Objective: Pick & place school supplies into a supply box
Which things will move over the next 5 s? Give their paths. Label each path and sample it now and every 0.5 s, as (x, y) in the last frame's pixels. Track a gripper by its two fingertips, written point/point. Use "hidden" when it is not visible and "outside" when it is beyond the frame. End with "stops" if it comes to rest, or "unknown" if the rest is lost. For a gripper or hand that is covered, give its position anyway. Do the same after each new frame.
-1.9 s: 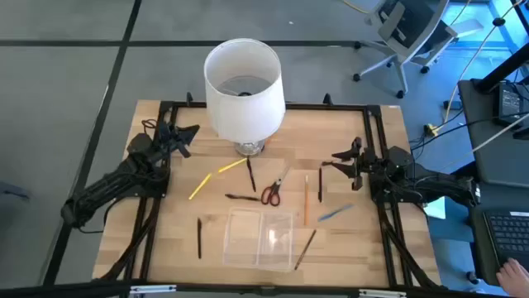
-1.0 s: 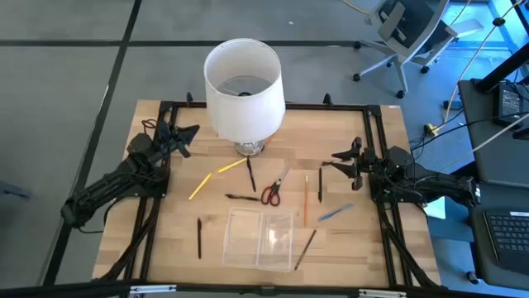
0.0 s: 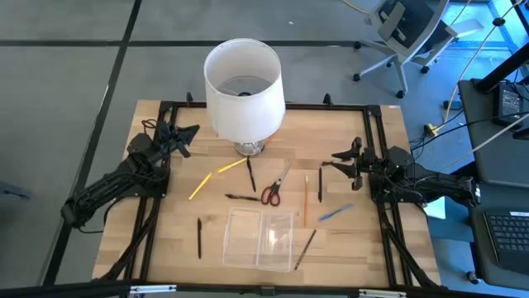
robot's left gripper: (200, 126)/(200, 126) (200, 126)/(200, 126) (200, 126)/(200, 126) (200, 126)/(200, 126) (200, 126)/(200, 126) (200, 126)/(200, 126) (200, 126)/(202, 129) (201, 136)/(203, 140) (202, 156)/(206, 160) (201, 172)/(205, 175) (204, 176)/(209, 180)
robot's right gripper: (331, 163)/(332, 155) (331, 163)/(332, 155) (332, 163)/(332, 155) (333, 153)/(334, 147) (335, 146)/(336, 142) stops

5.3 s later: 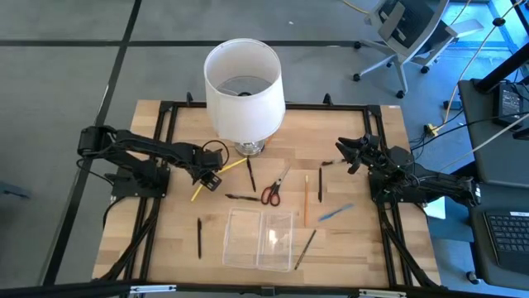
yellow pen: (200, 187) (208, 191) (226, 200) (258, 218) (278, 234) (281, 239) (279, 236) (275, 235) (267, 233) stops
robot's left gripper: (203, 177)/(207, 181) (205, 180)/(207, 181) (239, 189)/(240, 189) (264, 213)/(265, 214) (285, 226)/(287, 226) (282, 225)/(284, 226) (282, 225)/(285, 226) (282, 224)/(286, 225) (281, 223)/(286, 226) (281, 225)/(286, 228) (283, 228)/(287, 232)

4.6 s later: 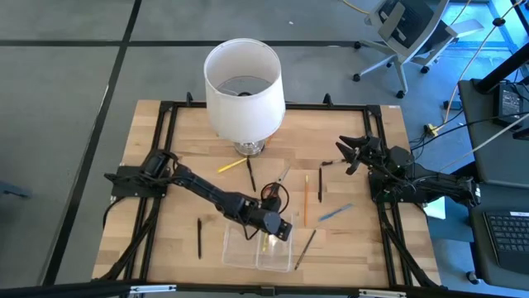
robot's left gripper: (282, 226)/(287, 228) (284, 226)/(288, 231) (280, 209)/(279, 218) (242, 181)/(241, 189) (229, 180)/(228, 186) stops
robot's right gripper: (336, 142)/(339, 136) (333, 150)/(335, 144) (333, 156)/(335, 148) (330, 152)/(332, 143) (319, 176)/(317, 167) (337, 208)/(334, 200) (329, 219)/(325, 211) (328, 220)/(324, 213) (326, 218)/(325, 216) stops

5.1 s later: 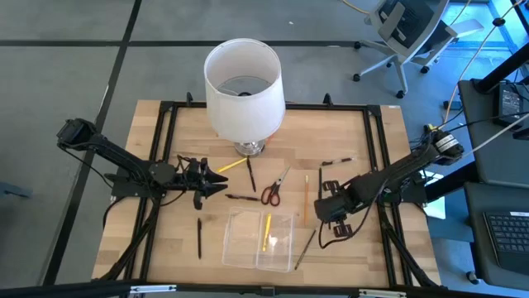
blue pen: hidden (307, 214) (299, 222) (291, 231) (293, 236) (295, 237) (295, 237) (283, 241) (279, 243) stops
clear plastic supply box: (259, 239) (259, 239) (261, 240) (263, 240) (268, 243) stops
robot's right gripper: (327, 216)/(327, 214) (295, 214)/(295, 212) (267, 216)/(268, 215) (268, 227)/(269, 226) (282, 223)/(283, 222) (283, 224)/(284, 222) (282, 224)/(284, 222) (283, 226)/(286, 222) (297, 211)/(302, 207) (318, 197)/(324, 193) (320, 195)/(327, 192)

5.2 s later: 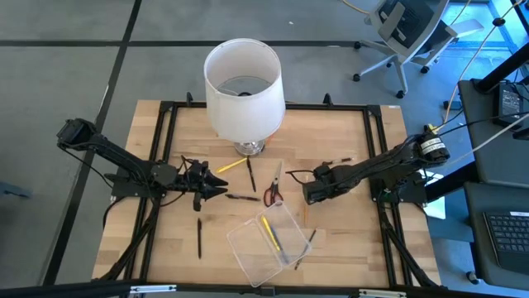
robot's right gripper: (319, 194)/(328, 191) (313, 195)/(321, 193) (319, 196)/(325, 193) (322, 194)/(324, 193) (324, 194)/(326, 193) (299, 201)/(301, 200) (287, 227)/(289, 225) (290, 235)/(292, 234) (295, 241)/(297, 239) stops

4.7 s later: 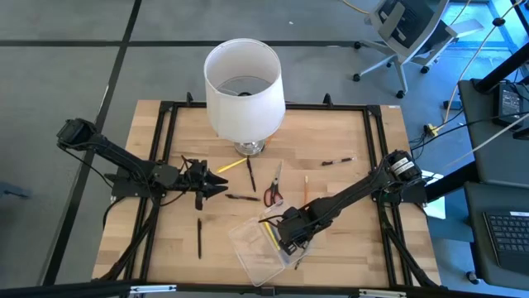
robot's left gripper: (229, 183)/(229, 188) (229, 183)/(229, 188) (229, 183)/(229, 188) (229, 184)/(228, 189) (229, 184)/(228, 189) (228, 177)/(229, 182) (227, 171)/(229, 176) (226, 166)/(228, 171) stops
robot's right gripper: (296, 243)/(298, 241) (295, 242)/(298, 240) (293, 243)/(299, 238) (289, 226)/(291, 220) (299, 200)/(300, 193) (316, 167)/(316, 160) (331, 165)/(330, 159) (327, 166)/(325, 160) (328, 169)/(327, 164) (328, 168)/(327, 165) (321, 163)/(321, 160)

